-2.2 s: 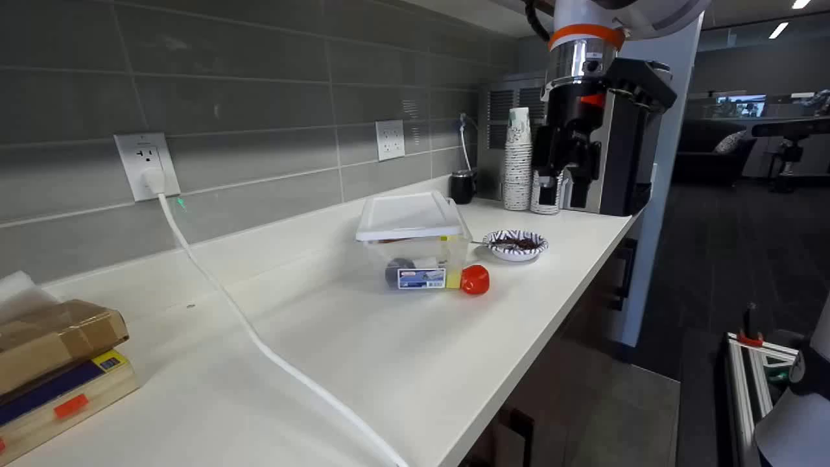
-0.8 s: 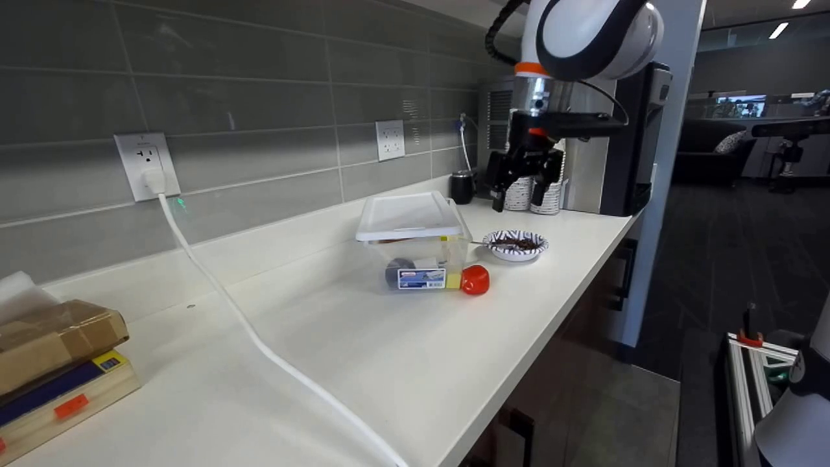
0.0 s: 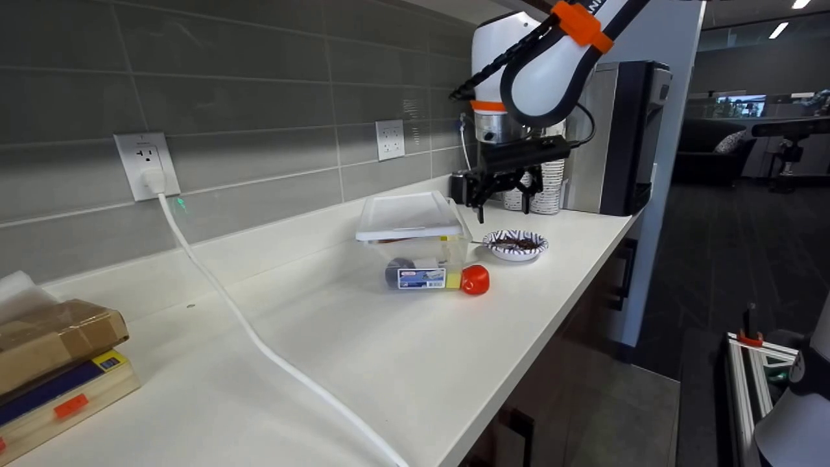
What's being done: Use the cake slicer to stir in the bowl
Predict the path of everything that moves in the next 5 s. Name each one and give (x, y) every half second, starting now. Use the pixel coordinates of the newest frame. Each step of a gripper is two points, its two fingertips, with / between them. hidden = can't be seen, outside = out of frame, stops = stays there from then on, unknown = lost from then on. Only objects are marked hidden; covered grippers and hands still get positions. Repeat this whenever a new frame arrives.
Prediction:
gripper: (522, 212)/(482, 221) (537, 206)/(496, 213) (549, 217)/(509, 221) (516, 228)/(480, 229) (517, 231)/(486, 230) (517, 233)/(488, 231) (505, 238)/(478, 236) (497, 245)/(469, 243) (496, 248)/(467, 246) (485, 254)/(472, 253) (479, 254)/(478, 254)

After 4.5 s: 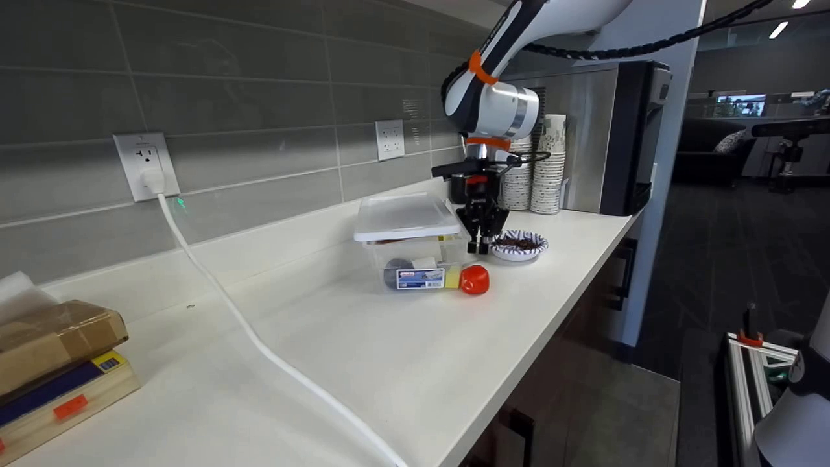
metal cake slicer: (501, 243) (502, 240) (501, 231) (499, 222) (499, 215) (509, 223) (504, 233) (498, 234) (491, 235) stops
gripper: (484, 254)/(473, 253) (479, 254)/(478, 254) (478, 251)/(477, 251) (474, 229)/(473, 229) (479, 218)/(477, 218) (486, 218)/(485, 218) (485, 228)/(484, 228) (474, 230)/(473, 230) (468, 228)/(467, 228) stops

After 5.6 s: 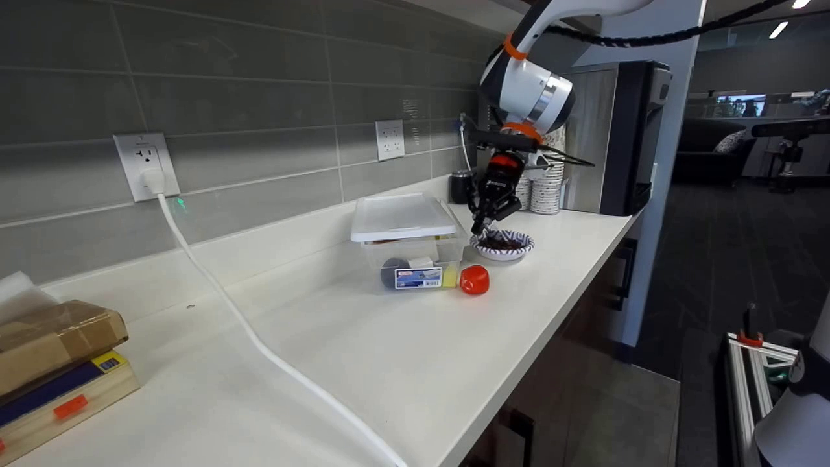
metal cake slicer: (493, 239) (488, 240) (485, 240) (485, 239) (482, 238) (478, 237) (479, 235) (482, 234) (483, 234) (474, 239) (464, 241)
blue and white patterned bowl with dark contents: (502, 245) (501, 247) (496, 247) (495, 246) (495, 245) (494, 245) (492, 246) (490, 247) (488, 248) stops
clear plastic box with white lid: (407, 241) (406, 241) (402, 241) (399, 241) (399, 241) (397, 241) (396, 241) (396, 241) (395, 241) (384, 241) (375, 242)
gripper: (478, 235)/(477, 235) (473, 236)/(472, 235) (462, 239)/(460, 239) (470, 232)/(469, 231) (464, 235)/(463, 234) (458, 237)/(457, 237) (459, 242)/(458, 242) (460, 238)/(458, 238) (462, 239)/(461, 239) (450, 243)/(449, 243) (432, 241)/(431, 240)

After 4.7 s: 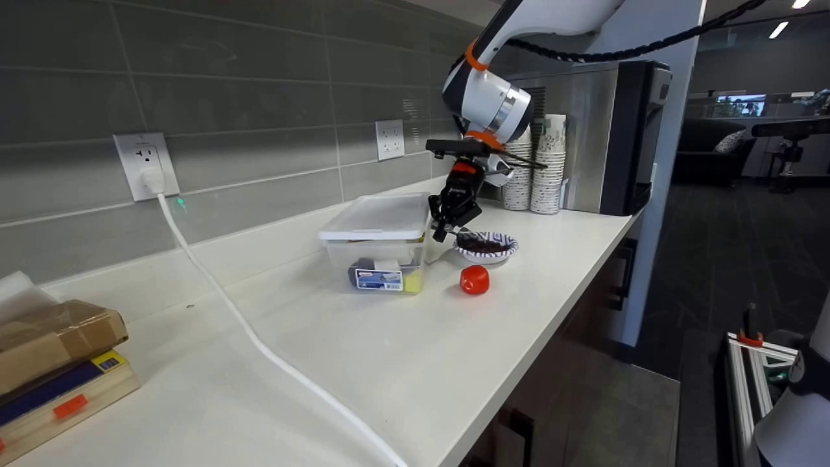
gripper: (440, 242)/(439, 241) (432, 241)/(431, 241) (440, 234)/(439, 234) (457, 235)/(456, 235) (451, 238)/(450, 238) (436, 237)/(435, 237) (432, 239)/(430, 238) (448, 242)/(447, 242) (449, 242)/(448, 242) (441, 247)/(440, 247) (447, 254)/(446, 254)

